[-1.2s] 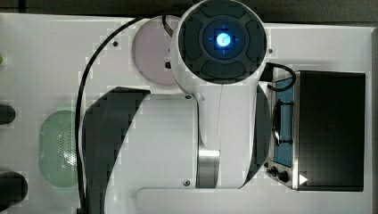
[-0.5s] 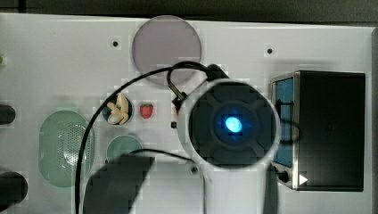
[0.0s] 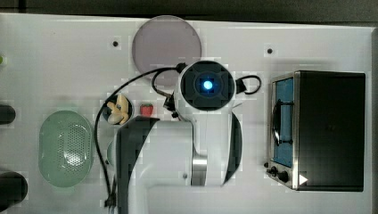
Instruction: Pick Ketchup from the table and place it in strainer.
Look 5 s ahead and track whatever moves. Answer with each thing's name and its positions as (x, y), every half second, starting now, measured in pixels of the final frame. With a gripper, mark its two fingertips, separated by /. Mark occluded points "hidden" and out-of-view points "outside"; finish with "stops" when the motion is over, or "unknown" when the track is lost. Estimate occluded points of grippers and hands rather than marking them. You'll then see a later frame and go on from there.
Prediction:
red ketchup bottle: (182, 118) (182, 118) (182, 118) (182, 118) hidden hidden hidden (81, 139) (56, 148) (63, 147) (69, 145)
gripper: (210, 120)/(178, 109) (208, 111)/(179, 111) (202, 111)/(176, 113) (198, 121)/(177, 123) (198, 118)/(181, 120) (196, 118)/(174, 121) (149, 109)/(125, 112) (83, 135)/(60, 137) (55, 148)/(34, 148) (70, 148)/(45, 145) (81, 139)/(52, 132)

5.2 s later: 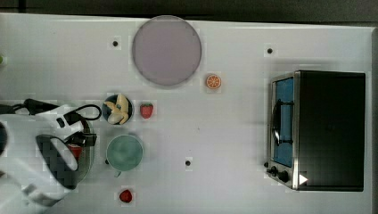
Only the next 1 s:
gripper: (88, 137)/(59, 129) (102, 117)/(67, 96) (184, 120)/(155, 87)

